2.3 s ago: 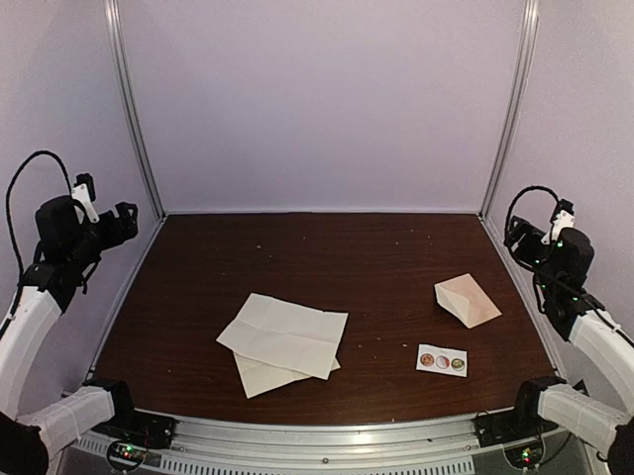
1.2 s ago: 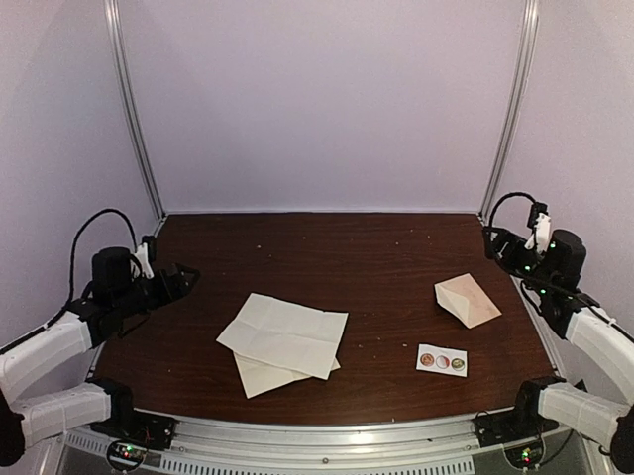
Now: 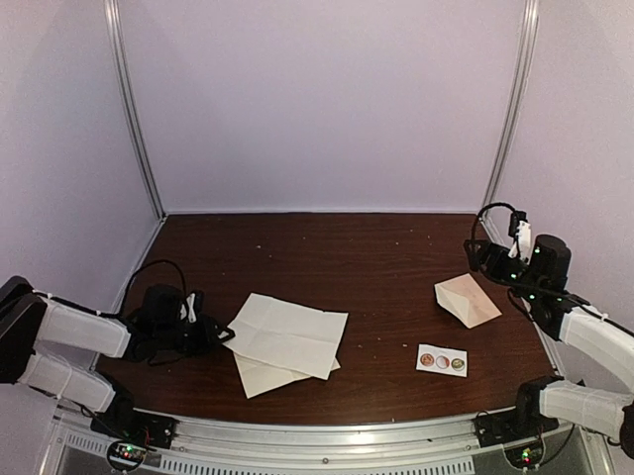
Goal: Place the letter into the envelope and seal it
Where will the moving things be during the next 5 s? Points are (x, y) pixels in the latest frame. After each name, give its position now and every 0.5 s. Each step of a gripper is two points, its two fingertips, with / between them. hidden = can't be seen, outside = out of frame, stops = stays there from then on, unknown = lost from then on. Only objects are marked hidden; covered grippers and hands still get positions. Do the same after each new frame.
cream creased letter sheet: (284, 334) (293, 289) (302, 244) (320, 268) (332, 268) (338, 260) (342, 254) (361, 254) (359, 259) (337, 271) (329, 281)
robot's left gripper: (228, 338)/(234, 334) (245, 308)/(245, 308) (277, 216)/(277, 216) (296, 266)/(296, 266) (293, 265)/(293, 265) (282, 247)/(282, 247) (283, 241)/(283, 241) (243, 191)/(258, 208) (279, 218)/(293, 240) (302, 248)/(315, 278) (306, 257)/(319, 290)
robot's right gripper: (465, 242)/(490, 251) (462, 246)/(487, 253) (422, 233)/(437, 230) (388, 218)/(392, 205) (366, 248)/(365, 233) (369, 270)/(367, 261) (370, 262)/(369, 261) (383, 239)/(383, 239) (374, 242)/(374, 242) (335, 256)/(335, 256) (329, 264)/(329, 264)

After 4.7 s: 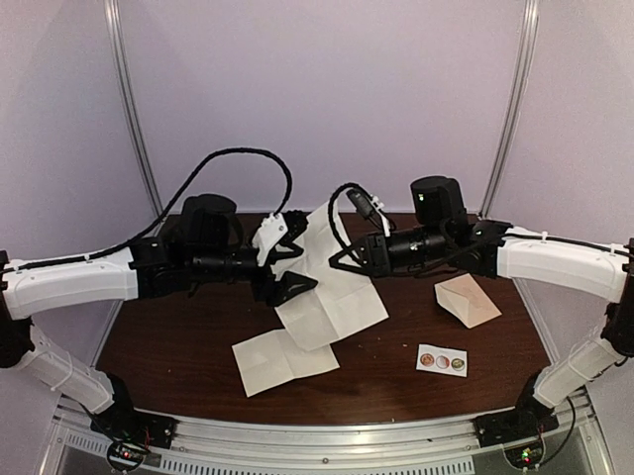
cream creased letter sheet: (329, 277) (329, 284) (332, 290) (334, 289) (334, 290) (316, 260) (317, 250) (318, 242) (319, 240) (318, 241) (323, 248)
robot's left gripper: (303, 254)/(316, 285) (307, 259)/(319, 292) (311, 271)/(319, 293) (313, 279)/(315, 287) (314, 284)/(314, 284) (296, 254)/(296, 254) (290, 236)/(290, 236) (288, 239)/(288, 239) (288, 238)/(288, 238) (287, 229)/(288, 243) (291, 242)/(291, 242)
robot's right gripper: (330, 263)/(330, 263) (328, 264)/(328, 264) (327, 262)/(327, 262) (328, 265)/(328, 265) (330, 266)/(331, 266) (369, 218)/(380, 209) (360, 236)/(377, 226) (344, 239)/(355, 229) (339, 234)/(340, 231) (339, 239)/(339, 239) (333, 250)/(334, 246)

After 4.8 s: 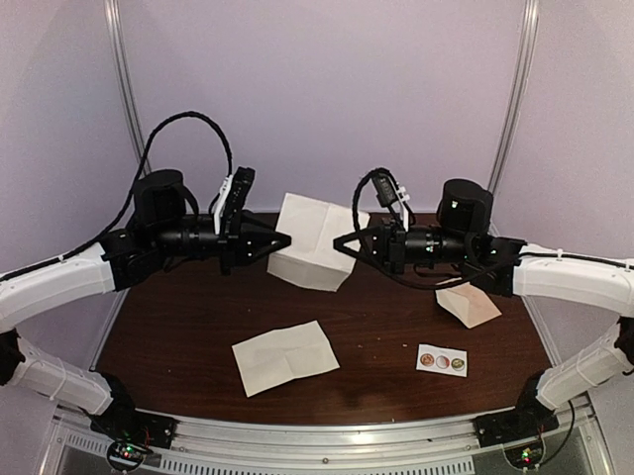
cream creased letter sheet: (318, 241) (332, 262) (336, 280) (335, 281) (356, 253) (352, 237) (337, 243) (331, 248) (325, 244) (319, 244) (325, 267)
robot's left gripper: (290, 237)/(290, 240) (304, 260)/(304, 260) (314, 279)/(314, 279) (315, 278)/(315, 280) (266, 204)/(281, 220) (302, 246)/(313, 250) (319, 246)/(325, 251) (322, 247)/(322, 248) (310, 239)/(310, 239) (303, 239)/(305, 242) (255, 223)/(275, 233)
robot's right gripper: (334, 244)/(334, 244) (341, 246)/(351, 231) (343, 274)/(352, 257) (342, 280)/(342, 280) (372, 242)/(372, 242) (358, 234)/(358, 234) (341, 245)/(341, 245) (337, 247)/(337, 247) (343, 246)/(355, 236) (339, 254)/(339, 254) (347, 271)/(347, 271)

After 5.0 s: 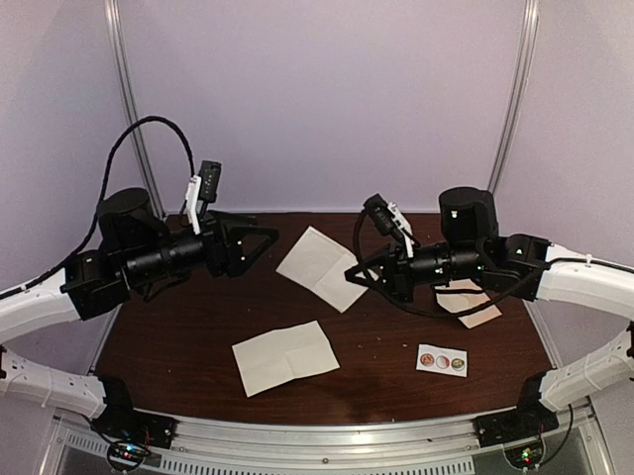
cream creased letter sheet: (326, 269) (321, 297) (303, 249) (283, 196) (287, 194) (291, 193) (310, 191) (308, 234) (305, 263) (306, 270) (307, 271)
robot's left gripper: (258, 222)/(278, 234) (305, 281)/(308, 287) (288, 257)/(288, 257) (257, 200)/(257, 200) (266, 200)/(266, 200) (266, 200)/(266, 200) (252, 214)/(264, 220) (259, 198)/(278, 211) (286, 238)/(295, 255) (293, 252)/(295, 259) (296, 258)/(296, 258)
robot's right gripper: (347, 275)/(347, 275) (340, 299)/(340, 299) (359, 260)/(378, 243) (347, 235)/(354, 230) (330, 212)/(330, 210) (331, 206)/(331, 206) (348, 203)/(348, 203) (348, 232)/(348, 232) (339, 262)/(339, 262) (340, 262)/(340, 262) (343, 267)/(345, 260)

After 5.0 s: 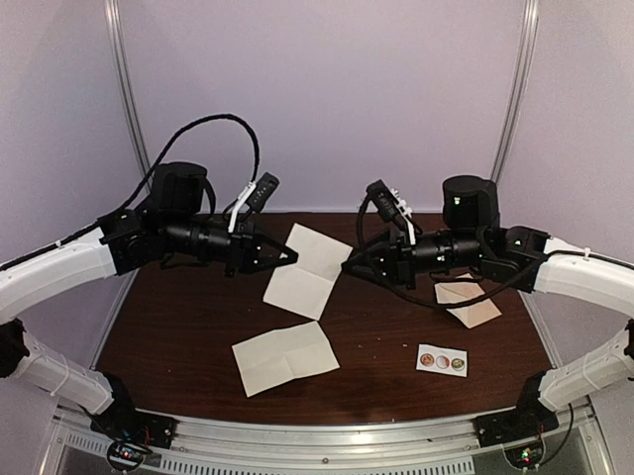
cream creased letter sheet: (307, 271) (250, 235) (224, 218) (222, 217) (222, 217) (223, 218) (224, 219) (225, 220) (228, 222) (239, 231) (290, 269)
peach envelope: (468, 300) (468, 300) (468, 300) (468, 300) (467, 299) (466, 299) (465, 298) (416, 295) (383, 311) (364, 328) (364, 328)
robot's left gripper: (296, 257)/(296, 257) (236, 208)/(236, 208) (212, 208)/(212, 208) (212, 208)/(212, 208) (215, 211)/(215, 211) (216, 211)/(216, 211) (216, 211)/(216, 211) (217, 212)/(217, 212) (220, 215)/(220, 215) (225, 218)/(225, 218) (280, 261)/(280, 261)
robot's right gripper: (343, 267)/(347, 258) (379, 254)/(411, 244) (409, 294)/(441, 280) (427, 303)/(445, 293) (435, 304)/(447, 297) (441, 303)/(447, 299) (447, 296)/(447, 296) (402, 267)/(402, 267) (367, 298)/(367, 298) (323, 296)/(339, 301) (379, 292)/(396, 298)

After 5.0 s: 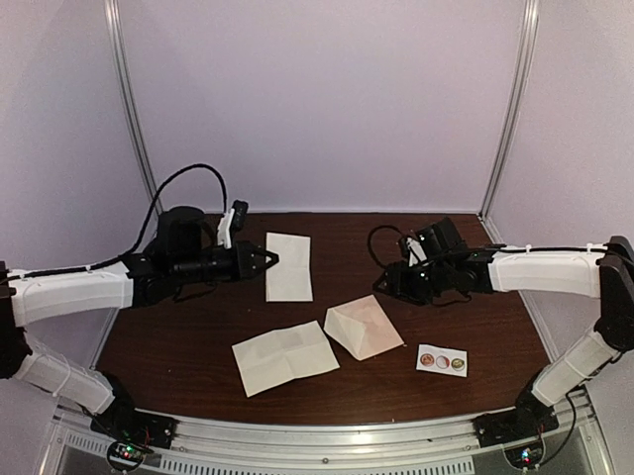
cream creased letter sheet: (288, 267) (321, 297) (331, 312) (324, 320) (320, 326) (320, 328) (321, 328) (330, 301) (339, 286) (339, 289) (340, 291)
robot's left gripper: (276, 258)/(276, 258) (319, 297)/(319, 297) (320, 306)/(320, 306) (313, 311)/(313, 311) (307, 315)/(307, 315) (306, 320)/(306, 320) (305, 326)/(305, 326) (320, 283)/(320, 283) (327, 279)/(327, 279) (328, 281)/(328, 281) (328, 289)/(331, 290)
robot's right gripper: (374, 289)/(391, 295) (395, 325)/(411, 330) (388, 332)/(403, 337) (378, 339)/(391, 343) (378, 330)/(393, 335) (376, 333)/(392, 337) (372, 333)/(388, 338) (370, 292)/(389, 297) (355, 297)/(367, 298) (352, 288)/(354, 289) (352, 289)/(352, 289)

